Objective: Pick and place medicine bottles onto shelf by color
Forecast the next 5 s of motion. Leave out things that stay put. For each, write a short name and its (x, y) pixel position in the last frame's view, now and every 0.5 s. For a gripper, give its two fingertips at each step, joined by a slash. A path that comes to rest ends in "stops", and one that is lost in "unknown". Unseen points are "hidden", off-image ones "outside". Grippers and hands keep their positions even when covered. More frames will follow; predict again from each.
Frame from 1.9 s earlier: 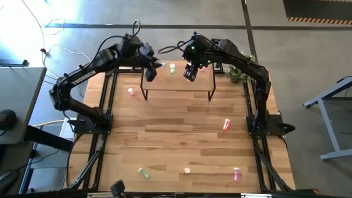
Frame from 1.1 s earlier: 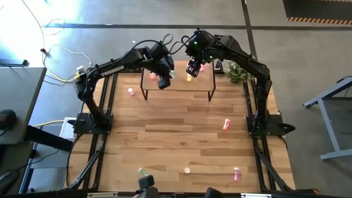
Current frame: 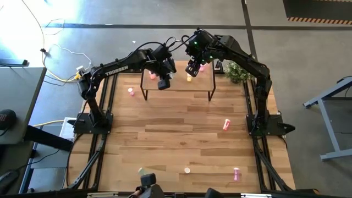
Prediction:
robot's left gripper: (170, 75)/(171, 79) (169, 76)/(170, 80) (171, 77)/(171, 81) (171, 77)/(171, 81) (170, 75)/(171, 80) (168, 76)/(168, 81) (164, 77)/(165, 82) (163, 77)/(163, 82) stops
robot's right gripper: (189, 65)/(192, 60) (189, 66)/(192, 60) (189, 66)/(192, 60) (189, 66)/(193, 60) (189, 66)/(193, 60) (189, 66)/(193, 60) (189, 66)/(193, 60) (189, 66)/(192, 60) (189, 66)/(192, 60) (189, 67)/(192, 61) (186, 76)/(188, 71)

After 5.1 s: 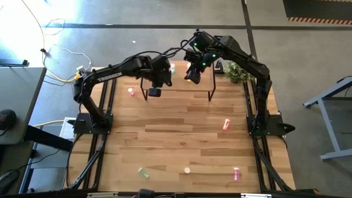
teal medicine bottle with white cap: hidden hidden hidden (180, 87) (180, 86) (180, 85) (181, 80) (183, 63) (181, 57) (178, 67) (176, 75)
robot's left gripper: (164, 80)/(164, 83) (166, 84)/(165, 87) (175, 83)/(174, 86) (181, 83)/(179, 85) (183, 81)/(181, 84) (183, 81)/(181, 84) (181, 76)/(179, 83) (175, 71)/(176, 79) (169, 65)/(172, 73) (172, 65)/(174, 72) (172, 68)/(174, 74)
robot's right gripper: (185, 79)/(187, 74) (183, 84)/(185, 81) (184, 87)/(185, 86) (184, 88)/(186, 87) (184, 88)/(185, 88) (185, 88)/(185, 88) (184, 86)/(185, 86) (185, 70)/(186, 69) (184, 63)/(185, 60) (182, 72)/(182, 69) (178, 79)/(178, 76)

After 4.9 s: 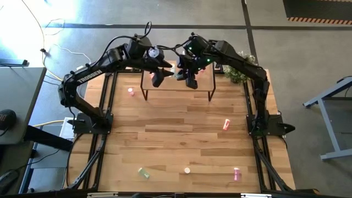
teal medicine bottle with white cap: (177, 75) (175, 74) (174, 74) (173, 74) (171, 71) (168, 63) (167, 63) (167, 71) (166, 80) stops
robot's left gripper: (172, 67)/(174, 73) (170, 70)/(172, 77) (171, 72)/(171, 76) (171, 72)/(171, 76) (168, 70)/(169, 74) (163, 55)/(164, 59) (165, 64)/(166, 68) (163, 72)/(163, 76) (164, 77)/(164, 81) stops
robot's right gripper: (178, 79)/(178, 76) (177, 79)/(177, 76) (176, 80)/(176, 76) (176, 80)/(176, 76) (178, 79)/(178, 72) (182, 71)/(184, 64) stops

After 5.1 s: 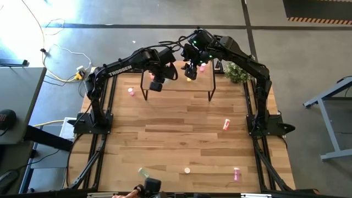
robot's left gripper: (165, 76)/(164, 80) (164, 77)/(163, 81) (166, 78)/(164, 82) (166, 79)/(165, 83) (169, 77)/(167, 81) (169, 76)/(167, 82) (168, 72)/(166, 78) (167, 71)/(166, 77) (168, 70)/(167, 76) (168, 69)/(167, 75) (166, 73)/(166, 79)

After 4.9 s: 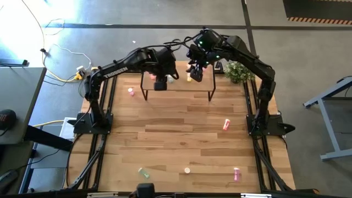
robot's left gripper: (166, 70)/(166, 77) (162, 85)/(162, 92) (155, 99)/(155, 106) (152, 111)/(150, 118) (151, 115)/(149, 122) (151, 115)/(149, 122) (151, 111)/(151, 118) stops
robot's right gripper: (187, 72)/(189, 65) (194, 80)/(197, 74) (195, 101)/(198, 94) (200, 128)/(204, 122) (196, 151)/(200, 144) (215, 148)/(219, 142) (224, 156)/(230, 152) (231, 169)/(237, 166) (234, 177)/(241, 175) (232, 178)/(238, 176) (233, 178)/(238, 177)

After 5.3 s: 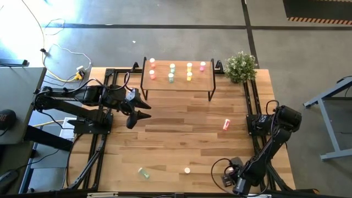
pink medicine bottle with white cap: (232, 174) (208, 166) (186, 150) (171, 130) (164, 110) (163, 100) (162, 96) (162, 95) (162, 96) (164, 93) (169, 95)
robot's left gripper: (151, 109)/(151, 117) (151, 109)/(152, 117) (151, 112)/(151, 120) (154, 112)/(152, 120) (161, 104)/(159, 113) (169, 97)/(168, 105) (169, 95)/(168, 101) (169, 96)/(168, 100) (169, 96)/(169, 99) (168, 93)/(169, 96) (175, 98)/(176, 101)
robot's right gripper: (232, 178)/(235, 178) (207, 174)/(209, 173) (186, 159)/(188, 158) (170, 136)/(172, 133) (162, 112)/(164, 109) (163, 105)/(165, 102) (161, 100)/(163, 97) (160, 100)/(163, 96) (164, 103)/(167, 97) (174, 95)/(176, 87) (175, 95)/(175, 87)

